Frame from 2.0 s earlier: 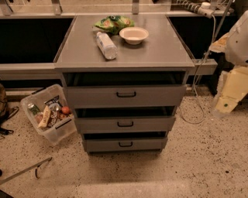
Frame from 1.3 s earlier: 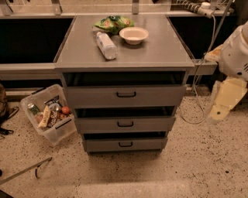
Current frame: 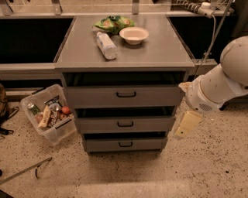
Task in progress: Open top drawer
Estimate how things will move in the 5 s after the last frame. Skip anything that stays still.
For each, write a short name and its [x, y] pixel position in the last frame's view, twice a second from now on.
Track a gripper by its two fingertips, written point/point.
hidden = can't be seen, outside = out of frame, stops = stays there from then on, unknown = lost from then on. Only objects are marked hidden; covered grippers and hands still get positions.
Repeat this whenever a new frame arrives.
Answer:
robot gripper with yellow fingers: [179, 85]/[177, 138] [173, 76]/[169, 124] [170, 76]/[165, 119] [168, 79]/[163, 119] [167, 80]/[162, 118] [157, 78]/[155, 114] [153, 80]/[151, 116] [153, 81]/[152, 117] [153, 82]/[152, 117] [152, 83]/[151, 118] [153, 84]/[152, 119]

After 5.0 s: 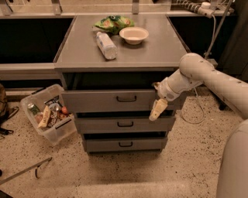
grey top drawer: [126, 93] [126, 93] [126, 94] [126, 96] [126, 97] [126, 98] [126, 99] [126, 104] [126, 105] [126, 106] [126, 109]
robot gripper with yellow fingers: [153, 84]/[152, 119] [152, 84]/[151, 120] [152, 86]/[152, 121] [152, 89]/[152, 123] [152, 91]/[153, 126] [152, 93]/[153, 129] [151, 95]/[153, 132] [149, 103]/[153, 139] [148, 104]/[154, 141] [149, 107]/[155, 145] [151, 112]/[157, 152]

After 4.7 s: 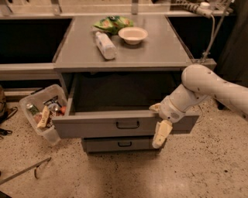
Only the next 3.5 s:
grey top drawer: [125, 107] [126, 111] [126, 113] [126, 115] [127, 119] [127, 119] [127, 119] [127, 126]
robot gripper with yellow fingers: [149, 108]/[156, 147] [151, 114]/[157, 155] [152, 119]/[158, 163] [152, 124]/[159, 172] [155, 131]/[162, 181] [154, 132]/[162, 182] [153, 133]/[161, 185] [156, 143]/[165, 193]

